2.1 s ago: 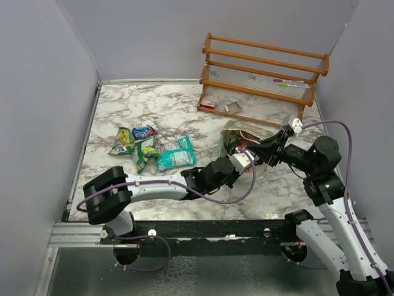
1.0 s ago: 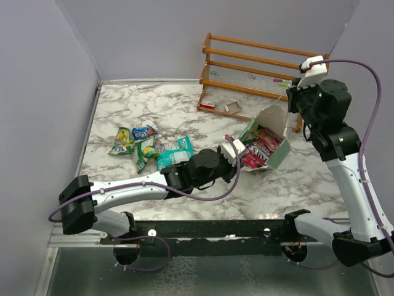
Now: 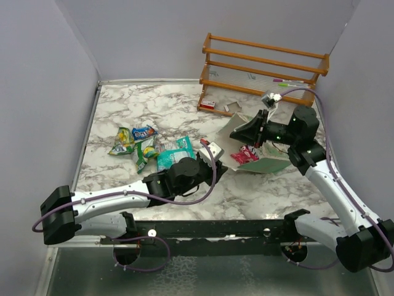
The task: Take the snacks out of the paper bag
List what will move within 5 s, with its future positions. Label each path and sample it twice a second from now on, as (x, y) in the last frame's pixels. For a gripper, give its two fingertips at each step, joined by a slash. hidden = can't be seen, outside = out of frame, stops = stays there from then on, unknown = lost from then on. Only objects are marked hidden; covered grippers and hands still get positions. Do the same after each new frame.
paper bag: (254, 145) (250, 151) (247, 155) (245, 156) (246, 155) (250, 157) stops
small red snack packet: (244, 155) (241, 163) (240, 169) (241, 172) hidden (243, 166) (243, 167) (246, 169) (249, 168) hidden hidden
purple Fox's candy bag: (254, 150) hidden hidden hidden hidden (251, 162) (251, 163) (252, 166) (253, 166) hidden hidden
robot's left gripper: (224, 164)/(228, 168) (219, 171)/(223, 175) (219, 172)/(226, 178) (225, 176)/(230, 180) (231, 176)/(235, 180) (229, 173)/(234, 178) (230, 172)/(235, 177) (234, 170)/(242, 178) (235, 165)/(245, 176) (232, 172)/(241, 181) (237, 174)/(240, 176)
robot's right gripper: (230, 135)/(230, 135) (225, 154)/(225, 154) (221, 169)/(221, 169) (225, 168)/(225, 168) (227, 173)/(227, 173) (236, 137)/(236, 136) (225, 149)/(225, 149) (226, 153)/(226, 153) (231, 150)/(231, 150) (235, 144)/(235, 144) (244, 138)/(244, 138)

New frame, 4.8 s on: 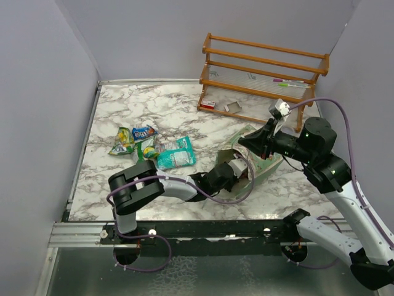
paper bag: (249, 160) (253, 155) (255, 148) (254, 144) (250, 148) (247, 152) (246, 156) (245, 160) stops
small red snack packet: hidden (247, 165) (236, 158) (211, 139) (187, 136) (167, 133) stops
purple Fox's candy bag: hidden (257, 157) (257, 155) (257, 154) (256, 154) (254, 155) (248, 158) (243, 161) (249, 166) (252, 170) (252, 168)
green and yellow snack bag: hidden (246, 144) (248, 142) (249, 144) (248, 144) (247, 145) (243, 150) (240, 155) hidden hidden hidden
robot's left gripper: (236, 175)/(239, 177) (237, 173)/(239, 175) (232, 167)/(234, 169) (206, 145)/(208, 146) (164, 127)/(166, 127) (166, 133)/(168, 133) (161, 134)/(177, 136) (196, 152)/(208, 159) (232, 179)/(237, 184) (242, 168)/(244, 170) (234, 170)/(238, 174)
robot's right gripper: (239, 139)/(239, 139) (244, 136)/(244, 136) (249, 131)/(250, 131) (253, 134)/(253, 134) (257, 135)/(258, 135) (256, 139)/(257, 139) (234, 162)/(235, 162) (229, 171)/(229, 171) (231, 165)/(231, 165) (233, 162)/(233, 162) (235, 156)/(235, 156)

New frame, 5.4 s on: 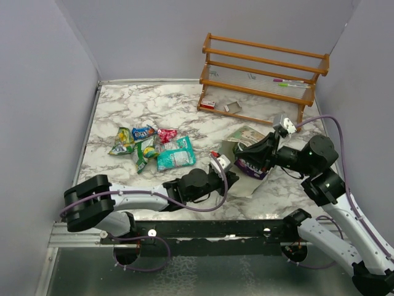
robot's left gripper: (237, 175)/(240, 178) (247, 173)/(249, 175) (242, 170)/(249, 179) (247, 160)/(257, 171) (249, 157)/(250, 158) (243, 160)/(243, 161) (234, 155)/(245, 165) (232, 153)/(248, 167) (238, 152)/(248, 161) (235, 158)/(235, 158) (237, 164)/(237, 165)
robot's right gripper: (236, 153)/(236, 153) (237, 153)/(237, 152) (238, 153)/(238, 153) (238, 153)/(238, 153) (239, 151)/(239, 151) (241, 152)/(241, 152) stops

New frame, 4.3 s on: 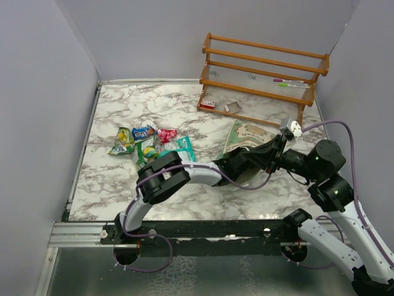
paper bag: (249, 154) (246, 157) (244, 159) (245, 157) (245, 156) (239, 163) (238, 166) (238, 165) (238, 165) (239, 165) (241, 166)
purple Fox's candy bag: hidden hidden (247, 160) (242, 153) (221, 142) (179, 103) (160, 114) (163, 121) stops
green and yellow snack bag: hidden hidden hidden hidden (244, 150) (235, 158) stops
robot's left gripper: (238, 156)/(239, 157) (233, 163)/(234, 163) (233, 167)/(233, 168) (231, 161)/(231, 161) (218, 148)/(219, 148) (171, 115)/(172, 115) (153, 128)/(154, 128) (152, 135)/(161, 135) (164, 115)/(181, 118) (205, 139)/(215, 148) (223, 167)/(232, 177)
robot's right gripper: (242, 152)/(243, 152) (243, 152)/(243, 151) (249, 143)/(249, 143) (256, 135)/(257, 135) (263, 135)/(264, 135) (245, 154)/(245, 153) (239, 169)/(239, 169) (238, 171)/(238, 170) (236, 169)/(236, 169) (238, 163)/(238, 163) (243, 153)/(243, 153)

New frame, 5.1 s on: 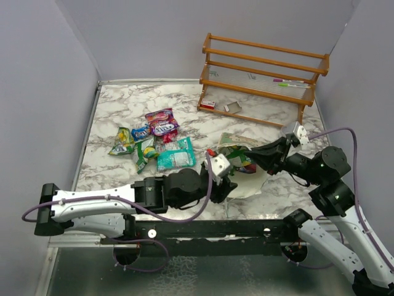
green and yellow snack bag: (236, 157) (236, 161) (236, 162) hidden hidden (239, 149) (243, 151) (237, 143) (207, 126) (166, 109) (151, 120)
dark purple snack pouch: (245, 164) hidden hidden hidden hidden (249, 163) (248, 162) (247, 158) (246, 156) stops
robot's left gripper: (229, 174)/(237, 184) (237, 177)/(241, 181) (232, 176)/(235, 180) (227, 162)/(240, 174) (230, 156)/(236, 162) (230, 157)/(231, 158) (237, 163)/(238, 165) (230, 156)/(232, 157) (201, 135)/(203, 136) (165, 123)/(167, 124) (136, 126)/(137, 126)
robot's right gripper: (244, 151)/(244, 151) (247, 153)/(247, 153) (248, 154)/(248, 154) (248, 154)/(248, 154) (246, 156)/(247, 156) (248, 154)/(249, 154) (256, 146)/(256, 145) (261, 142)/(261, 142) stops

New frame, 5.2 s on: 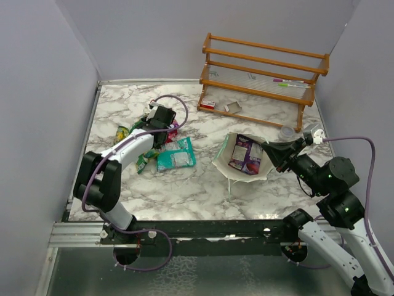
paper bag: (243, 157) (243, 157) (243, 157) (241, 163) (240, 169) (240, 173) (241, 177) (241, 175) (240, 173) (243, 165) (243, 161)
green and yellow snack bag: (145, 125) (146, 129) hidden hidden (148, 133) stops
dark purple snack pouch: (246, 155) (246, 155) (246, 155) (243, 159) (240, 163) (240, 168) (240, 172) hidden hidden hidden hidden
robot's left gripper: (140, 138)/(142, 138) (146, 138)/(154, 140) (147, 121)/(165, 123) (177, 123)/(193, 132) (229, 185)/(236, 197) (239, 194)/(241, 197) (240, 191)/(241, 192) (236, 177)/(240, 180) (233, 163)/(247, 176) (241, 158)/(252, 167) (242, 162)/(242, 162)
robot's right gripper: (262, 142)/(262, 142) (262, 143)/(262, 143) (262, 143)/(262, 143) (236, 167)/(236, 167) (237, 169)/(237, 168) (240, 171)/(240, 171) (242, 169)/(242, 168) stops

